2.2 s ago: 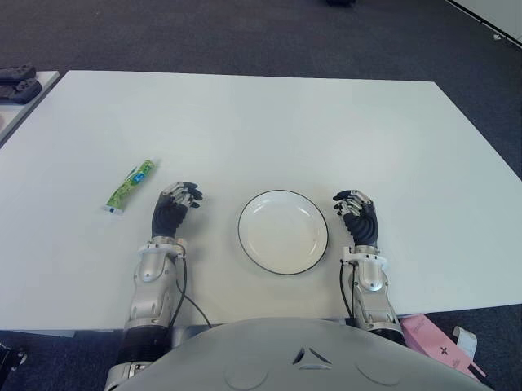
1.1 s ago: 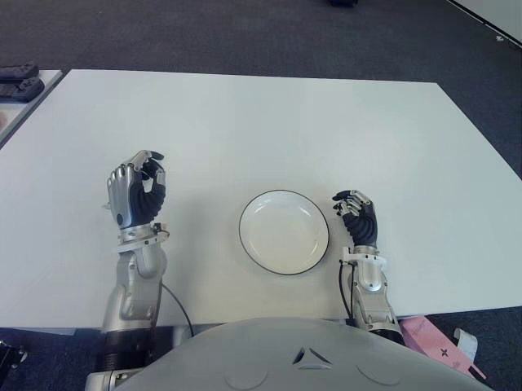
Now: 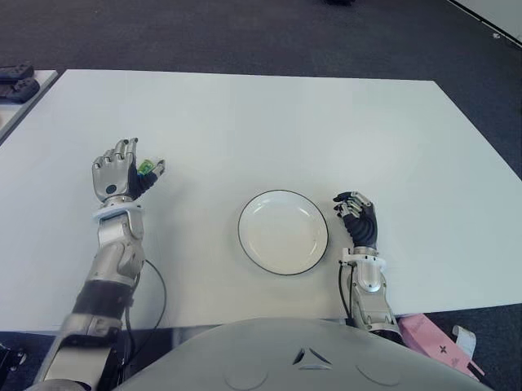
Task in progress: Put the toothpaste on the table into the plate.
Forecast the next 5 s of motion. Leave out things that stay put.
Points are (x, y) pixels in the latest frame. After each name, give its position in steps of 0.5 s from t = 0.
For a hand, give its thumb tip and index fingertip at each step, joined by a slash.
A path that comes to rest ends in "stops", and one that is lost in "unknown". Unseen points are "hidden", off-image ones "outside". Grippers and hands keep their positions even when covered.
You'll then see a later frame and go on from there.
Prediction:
left robot hand: (162, 160)/(136, 138) (165, 168)/(145, 148) (169, 173)/(153, 156) (168, 171)/(153, 152) (167, 169)/(152, 149) (162, 166)/(144, 147) (148, 157)/(123, 141) (135, 148)/(105, 133) (133, 145)/(104, 131) (138, 147)/(110, 134) (159, 160)/(135, 147)

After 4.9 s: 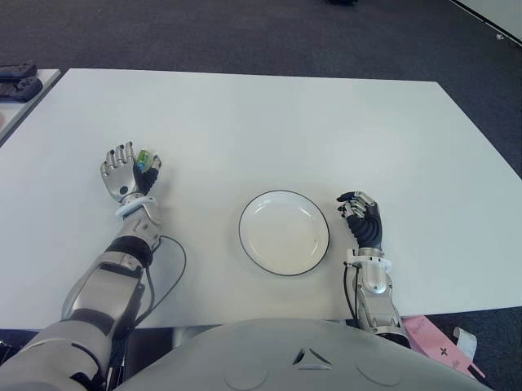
green toothpaste tube: (133, 177) (133, 176) (133, 175) (134, 174) (133, 174) (130, 174) (124, 173) (117, 172) (117, 173) (119, 171) (131, 156)
left robot hand: (156, 156)/(130, 143) (162, 165)/(140, 151) (162, 167)/(143, 153) (162, 169)/(145, 154) (160, 169)/(145, 155) (157, 169)/(143, 157) (149, 166)/(139, 157) (142, 165)/(135, 158) (142, 166)/(135, 159) (144, 165)/(136, 157) (154, 154)/(149, 143)

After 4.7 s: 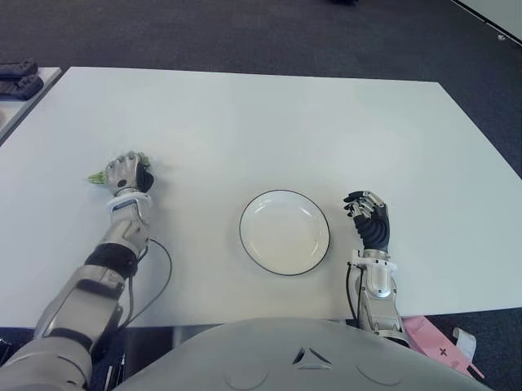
green toothpaste tube: (121, 169) (139, 144) (178, 140) (221, 140) (275, 176) (293, 209) (289, 222) (282, 226) stops
left robot hand: (145, 164)/(138, 156) (162, 145)/(159, 133) (199, 145)/(201, 132) (236, 150)/(244, 138) (267, 183)/(280, 172) (284, 208)/(297, 201) (288, 218)/(299, 213) (285, 218)/(297, 211) (274, 195)/(285, 185) (245, 166)/(254, 152) (212, 157)/(217, 142)

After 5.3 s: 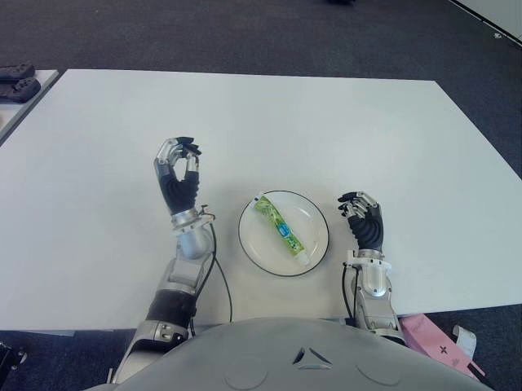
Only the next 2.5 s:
left robot hand: (193, 155)/(194, 139) (182, 167)/(184, 155) (187, 178)/(192, 168) (187, 178)/(193, 170) (193, 179)/(199, 171) (194, 179)/(201, 171)

